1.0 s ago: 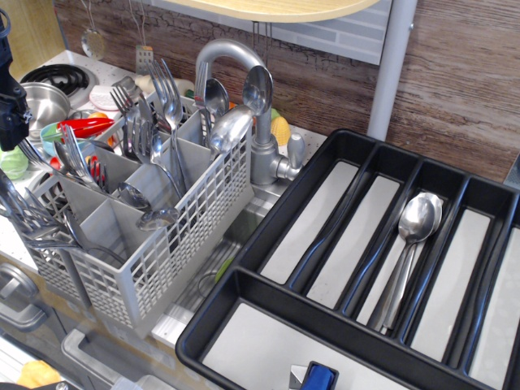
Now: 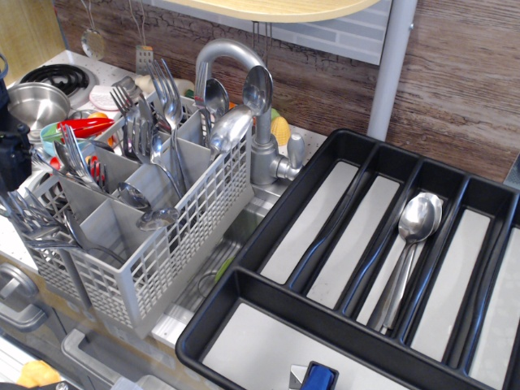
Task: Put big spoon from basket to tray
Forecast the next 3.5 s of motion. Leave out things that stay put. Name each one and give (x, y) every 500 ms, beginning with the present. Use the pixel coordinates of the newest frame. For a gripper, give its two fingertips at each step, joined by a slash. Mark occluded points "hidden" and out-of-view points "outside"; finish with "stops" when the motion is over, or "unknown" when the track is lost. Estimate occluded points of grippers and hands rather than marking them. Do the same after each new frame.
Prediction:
big metal spoon: (43, 223) (44, 225) (41, 189) (55, 122) (162, 99) (284, 151) (335, 234) (349, 242)
black robot gripper: (0, 198)/(11, 191) (2, 217)/(9, 215) (0, 149)/(6, 147) (23, 70)/(34, 68) (136, 49)/(150, 49) (252, 92)/(273, 97) (309, 184)/(327, 192) (329, 199)/(344, 207)

